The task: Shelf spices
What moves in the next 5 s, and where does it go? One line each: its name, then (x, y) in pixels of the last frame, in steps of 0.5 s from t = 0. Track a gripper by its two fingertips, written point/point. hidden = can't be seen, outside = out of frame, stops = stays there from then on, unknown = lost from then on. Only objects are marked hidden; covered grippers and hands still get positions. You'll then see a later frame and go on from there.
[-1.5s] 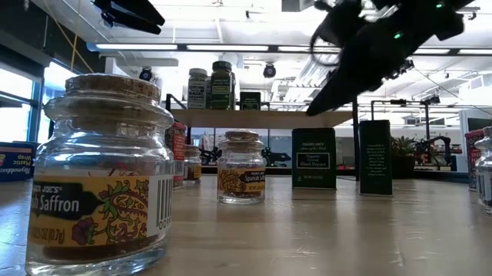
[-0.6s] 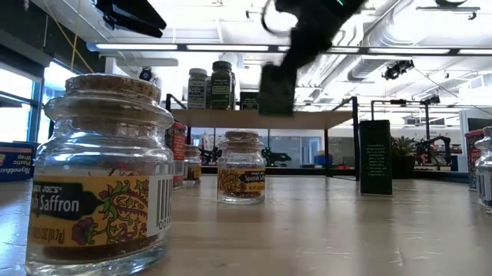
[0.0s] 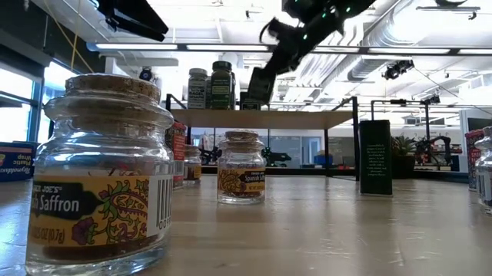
green black pepper tin: (260, 87) (258, 91) (257, 96) (256, 99) (256, 100) (256, 100) (255, 100) (254, 100) stops
robot's right gripper: (259, 76)/(260, 78) (253, 90)/(254, 91) (254, 66)/(256, 67) (269, 100)/(270, 101) (257, 116)/(257, 116) (254, 111)/(254, 111) (270, 110)/(270, 110) (260, 118)/(260, 118) (257, 97)/(257, 97) (243, 107)/(243, 107) (245, 104)/(245, 104)

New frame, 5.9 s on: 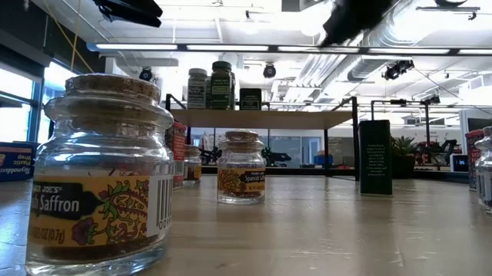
green black pepper tin: (376, 157) (376, 157) (377, 157) (278, 72) (256, 84) (253, 97) (253, 97) (251, 97) stops
robot's left gripper: (161, 23)/(162, 14) (161, 22)/(163, 14) (164, 22)/(166, 13) (165, 21)/(167, 13) (165, 21)/(167, 12) (166, 20)/(167, 10) (165, 20)/(167, 10) (165, 20)/(166, 11) (166, 19)/(167, 10) (161, 33)/(160, 24) (147, 93)/(136, 81)
robot's right gripper: (317, 49)/(317, 49) (402, 108)/(370, 113) (394, 149)/(353, 150) (281, 67)/(278, 70) (253, 81)/(253, 81) (248, 88)/(250, 88) (258, 60)/(260, 62) (266, 107)/(268, 107) (258, 106)/(261, 106) (274, 55)/(277, 57) (332, 27)/(329, 34)

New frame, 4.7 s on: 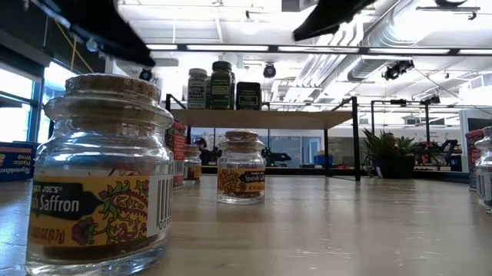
red paprika tin: (167, 155) (167, 155) (178, 155) (190, 155) (231, 156) (249, 156) (250, 156) (251, 156) (276, 81) (283, 67) (280, 92)
robot's left gripper: (155, 61)/(150, 52) (133, 110)/(115, 103) (123, 146)/(105, 146) (178, 140)/(160, 136) (221, 128)/(217, 125) (247, 107)/(249, 104) (219, 102)/(208, 94) (229, 130)/(229, 131) (195, 96)/(197, 95) (184, 71)/(189, 70) (189, 70)/(197, 69)
robot's right gripper: (292, 37)/(292, 40) (341, 29)/(339, 34) (342, 29)/(340, 34) (341, 29)/(339, 34) (330, 40)/(329, 43) (304, 101)/(305, 104) (250, 100)/(258, 114) (235, 145)/(253, 148) (268, 111)/(271, 111) (294, 53)/(291, 54) (283, 96)/(282, 97)

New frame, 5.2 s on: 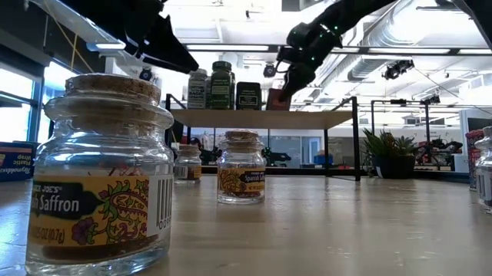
robot's right gripper: (279, 101)/(278, 101) (278, 103)/(277, 102) (283, 73)/(283, 74) (297, 109)/(299, 109) (288, 110)/(290, 110) (311, 47)/(311, 48) outside outside outside outside (395, 36)/(381, 47)

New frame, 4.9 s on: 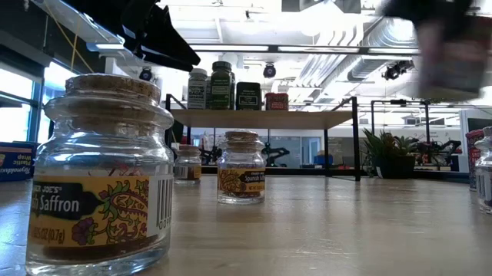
red paprika tin: (452, 59) (324, 77) (281, 93) (276, 97) stops
red paprika tin: (482, 159) (482, 159) (482, 159) (482, 159) (482, 159) (482, 159) (482, 159) (482, 159) (482, 159) (483, 159) (453, 164)
robot's right gripper: (456, 45)/(430, 58) (300, 65)/(299, 67) (274, 87)/(272, 86) (273, 77)/(271, 72) (272, 87)/(270, 87) (269, 108)/(270, 107) (272, 84)/(273, 83) (383, 20)/(378, 29) outside outside/(475, 121) outside/(479, 141)

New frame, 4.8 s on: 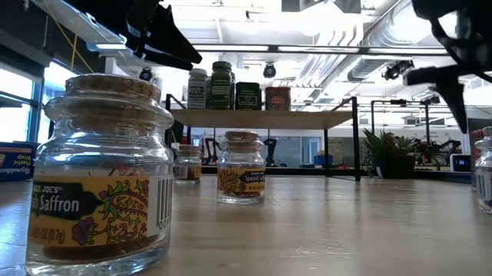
red paprika tin: (485, 159) (405, 172) (394, 172) (393, 172) (361, 169) (352, 169) (349, 170) (347, 171) stops
robot's left gripper: (192, 67)/(200, 61) (192, 67)/(200, 61) (234, 56)/(236, 46) (318, 126)/(315, 126) (325, 162)/(325, 162) (312, 160)/(312, 160) (301, 160)/(301, 160) (328, 140)/(328, 140) (325, 162)/(325, 162) (319, 169)/(319, 169) (298, 130)/(298, 130)
robot's right gripper: outside/(468, 132) outside/(456, 148) (478, 149)/(443, 144) (429, 178)/(424, 173) (364, 171)/(365, 172) (362, 160)/(365, 163) (375, 157)/(373, 156) (394, 156)/(387, 154) (358, 157)/(354, 155) (356, 125)/(353, 123) (414, 176)/(408, 173)

